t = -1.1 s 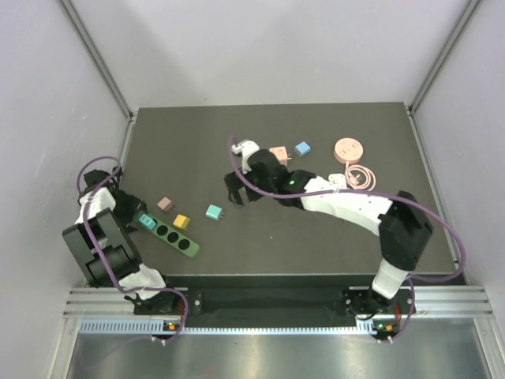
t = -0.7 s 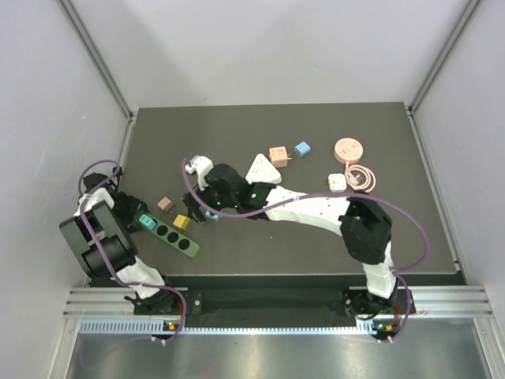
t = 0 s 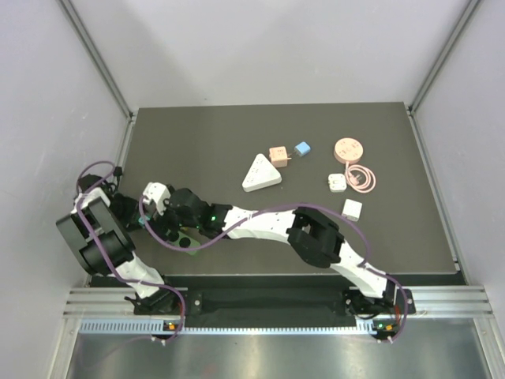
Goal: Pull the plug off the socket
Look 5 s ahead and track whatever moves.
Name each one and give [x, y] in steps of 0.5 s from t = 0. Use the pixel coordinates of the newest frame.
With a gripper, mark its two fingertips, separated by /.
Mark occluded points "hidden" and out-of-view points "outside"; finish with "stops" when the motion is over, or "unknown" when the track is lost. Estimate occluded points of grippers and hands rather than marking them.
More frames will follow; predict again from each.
teal plug adapter: [147, 221] [147, 220] [147, 220] hidden [149, 217] hidden hidden hidden [269, 159] [349, 177] [377, 197]
robot's left gripper: [141, 226]/[148, 213] [142, 225]/[148, 212] [142, 225]/[148, 212] [142, 224]/[148, 211] [144, 223]/[150, 210] [146, 223]/[152, 210] [146, 223]/[152, 210] [143, 225]/[151, 208] [132, 221]/[147, 199] [182, 193]/[206, 182] [221, 195]/[245, 192]
robot's right gripper: [150, 233]/[163, 208] [147, 236]/[159, 211] [147, 234]/[156, 215] [147, 223]/[150, 219] [152, 218]/[156, 214] [151, 223]/[154, 218] [145, 206]/[148, 201] [182, 196]/[186, 192] [267, 159]/[272, 158] [362, 180]/[365, 183] [380, 198]/[383, 202]

